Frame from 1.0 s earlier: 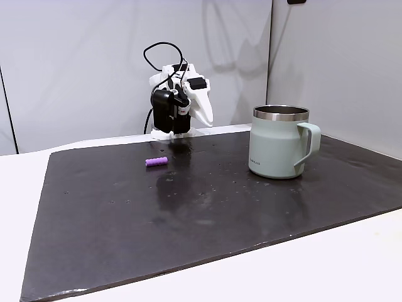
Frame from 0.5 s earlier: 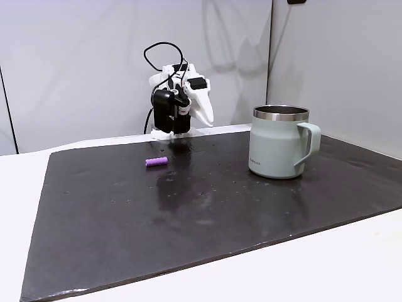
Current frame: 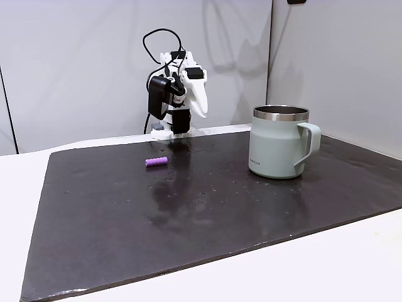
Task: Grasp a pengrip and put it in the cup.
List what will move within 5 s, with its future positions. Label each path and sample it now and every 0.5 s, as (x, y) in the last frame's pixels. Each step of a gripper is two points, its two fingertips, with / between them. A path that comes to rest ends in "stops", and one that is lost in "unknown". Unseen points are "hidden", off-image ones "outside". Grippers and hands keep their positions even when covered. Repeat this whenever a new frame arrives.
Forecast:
purple pen grip: (156, 162) (156, 162) (156, 162) (156, 162) (156, 162) (157, 156) (160, 128) (168, 99) (195, 69) (238, 67) (270, 76)
white robot gripper: (206, 114)/(205, 118) (189, 89)/(185, 98) (170, 104)/(165, 107) (154, 122)/(149, 119) (156, 151)/(150, 144) (163, 161)/(157, 154) (166, 132)/(161, 126) (174, 102)/(170, 98) (201, 71)/(196, 69) (244, 68)/(237, 65) (277, 77)/(269, 74)

